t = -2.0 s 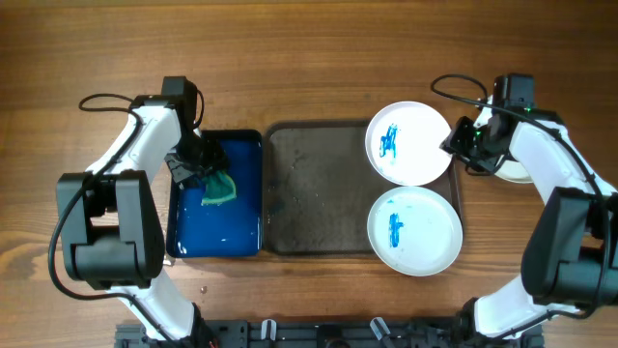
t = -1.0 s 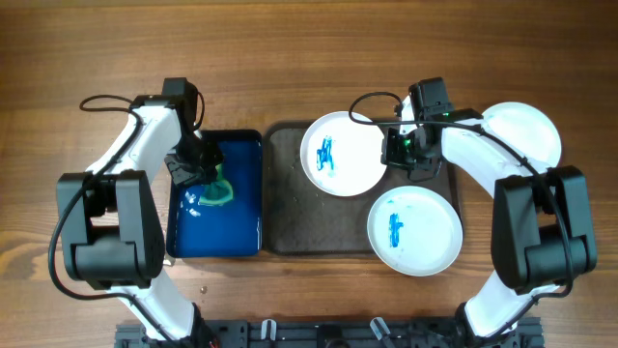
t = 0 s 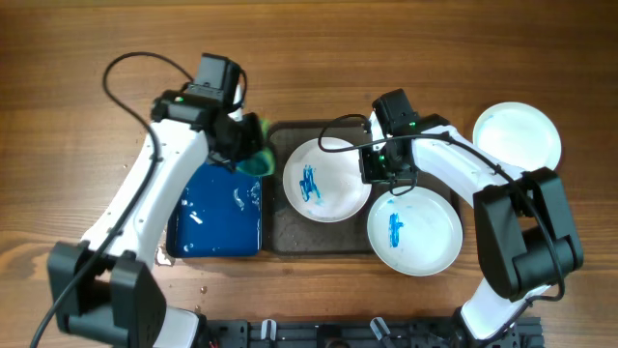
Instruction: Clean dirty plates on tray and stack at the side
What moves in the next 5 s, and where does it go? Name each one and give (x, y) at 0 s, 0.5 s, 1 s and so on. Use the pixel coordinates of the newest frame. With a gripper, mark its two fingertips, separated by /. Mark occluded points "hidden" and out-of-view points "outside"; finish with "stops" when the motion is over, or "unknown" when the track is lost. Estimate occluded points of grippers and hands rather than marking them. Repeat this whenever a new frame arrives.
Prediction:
green sponge: (255, 151) (276, 166) (297, 181) (310, 186) (308, 181) (313, 187) (323, 201) (296, 193) (313, 179) (325, 167) (318, 174)
robot's left gripper: (254, 149)/(254, 149) (341, 180)/(342, 180) (293, 188)/(293, 188) (342, 184)/(342, 184) (301, 172)/(301, 172) (350, 207)/(350, 207) (314, 203)/(314, 202) (283, 192)/(283, 192) (303, 160)/(303, 160) (335, 155)/(335, 155) (296, 171)/(296, 171)

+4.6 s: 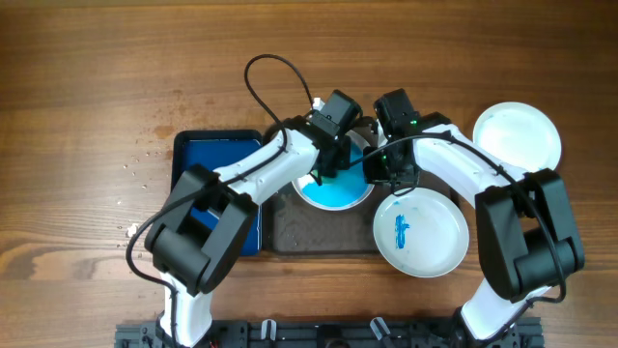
white plate with blue scribble: (333, 170) (333, 176) (332, 183) (332, 183) (331, 183) (332, 179) (339, 164) (320, 149) (288, 136) (238, 132) (213, 127)
green sponge: (324, 167) (316, 176) (308, 185) (265, 194) (223, 203) (214, 205) stops
robot's left gripper: (330, 157)/(330, 157) (298, 175)/(298, 175) (301, 177)/(301, 177) (214, 182)/(214, 182) (187, 201)/(232, 185) (76, 202)/(123, 157) (58, 227)/(88, 174) (66, 221)/(96, 170) stops
robot's right gripper: (374, 179)/(374, 179) (370, 181)/(370, 181) (373, 182)/(374, 182) (373, 182)/(374, 182) (373, 181)/(373, 181) (373, 179)/(373, 179) (381, 153)/(382, 153) (377, 119)/(377, 119) (326, 100)/(326, 100) (274, 107)/(274, 107) (237, 96)/(237, 95)

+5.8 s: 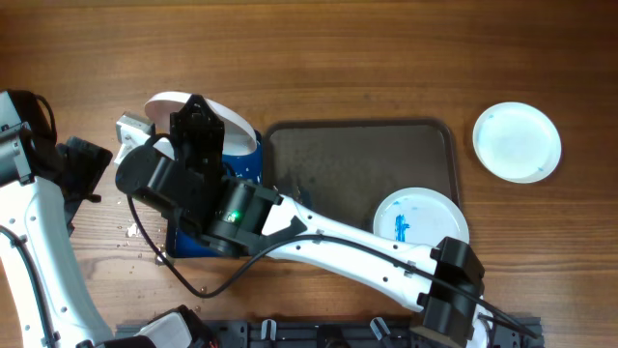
white plate with blue scribble: (201, 124) (203, 127) (210, 123) (280, 103) (363, 102) (427, 118) (492, 135) (518, 141) stops
white plate with blue streak: (421, 233) (421, 233) (421, 233) (421, 233) (421, 233) (421, 233) (421, 233) (421, 233) (421, 233) (411, 222) (396, 218)
robot's left gripper: (67, 220)/(96, 169) (66, 220)/(96, 169) (66, 220)/(96, 169) (67, 220)/(97, 169) (68, 218)/(97, 166) (68, 217)/(97, 166) (68, 216)/(97, 165) (68, 216)/(97, 165) (68, 214)/(97, 163) (70, 212)/(98, 161) (76, 208)/(103, 158)
robot's right gripper: (197, 97)/(197, 97) (197, 93)/(197, 93) (208, 88)/(208, 88) (296, 95)/(296, 95) (483, 101)/(483, 101) (567, 166)/(567, 166) (520, 125)/(540, 145) (463, 142)/(508, 168) (429, 223)/(470, 253) (420, 252)/(436, 269) (430, 237)/(430, 238)

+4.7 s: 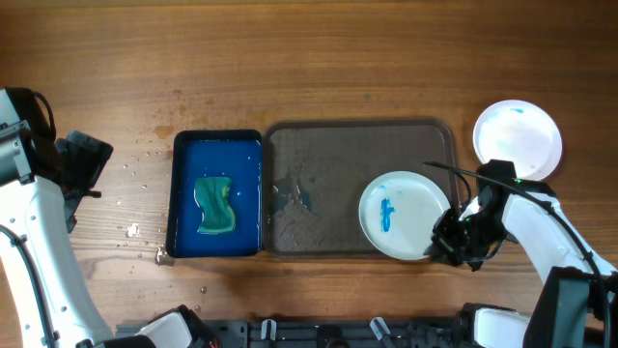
white plate with blue streak: (406, 216) (396, 215) (398, 205) stops
green sponge: (214, 205) (214, 205) (214, 205) (215, 206) (218, 205) (223, 199) hidden (177, 138) (177, 137) (189, 141) (219, 165)
robot's left gripper: (70, 212)/(98, 161) (101, 188)/(132, 147) (191, 182)/(229, 163) (209, 224)/(240, 210) (221, 204)/(225, 202) (221, 195)/(222, 195) (206, 155)/(206, 155) (183, 145)/(183, 145) (182, 145)/(182, 145) (205, 153)/(205, 153) (223, 183)/(223, 183)
robot's right gripper: (427, 255)/(429, 257) (432, 224)/(432, 224) (437, 218)/(437, 218) stops

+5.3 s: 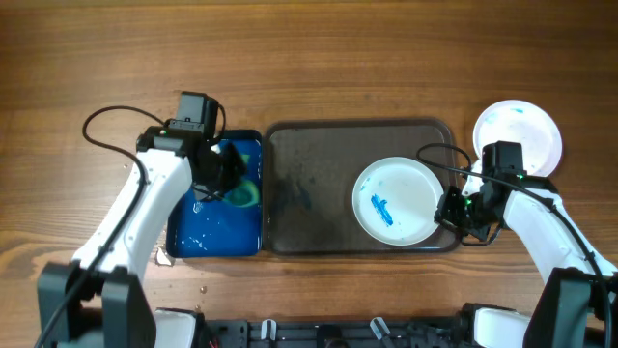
white plate with blue streak: (398, 201) (372, 201) (353, 204) (350, 204) (350, 206) (349, 203) (344, 212) stops
green sponge: (239, 182) (341, 191) (366, 214) (327, 201) (373, 210) (335, 181) (316, 215) (354, 199) (335, 190) (277, 185) (218, 181)
robot's left gripper: (238, 182)/(238, 182) (338, 193)/(338, 193) (372, 216)/(372, 216) (321, 207)/(321, 207) (374, 213)/(374, 213) (331, 183)/(331, 183) (309, 221)/(310, 221) (369, 213)/(369, 213) (324, 192)/(324, 192) (307, 197)/(308, 197) (207, 174)/(207, 174)
robot's right gripper: (437, 221)/(437, 221) (411, 216)/(411, 216) (388, 220)/(389, 220) (387, 221)/(387, 221) (388, 223)/(388, 223) stops

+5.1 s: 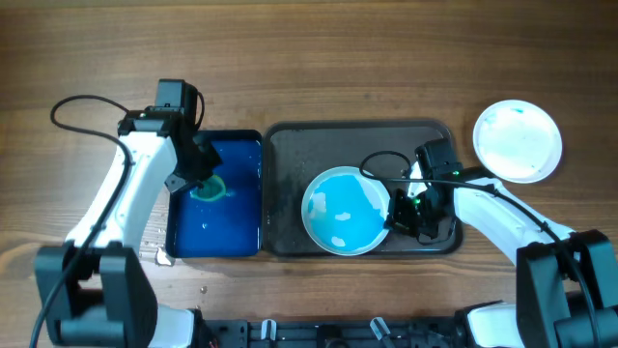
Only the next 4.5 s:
white plate with blue streak: (347, 211) (347, 211) (342, 192) (336, 158) (266, 160) (233, 138) (207, 123) (211, 116) (215, 108) (218, 102)
green sponge: (207, 180) (218, 186) (216, 184) (216, 184) (216, 184) (216, 184) hidden hidden hidden hidden
robot's left gripper: (202, 177)/(202, 177) (185, 195)/(227, 173) (130, 184)/(179, 151) (94, 198)/(137, 154) (90, 199)/(131, 154) stops
robot's right gripper: (386, 227)/(386, 227) (386, 226)/(386, 226) (385, 198)/(386, 198) (382, 150)/(383, 150) (308, 140)/(308, 140) (272, 120)/(272, 120) (232, 102)/(232, 102) (219, 80)/(219, 80) (212, 74)/(212, 73) (209, 75)/(209, 75)

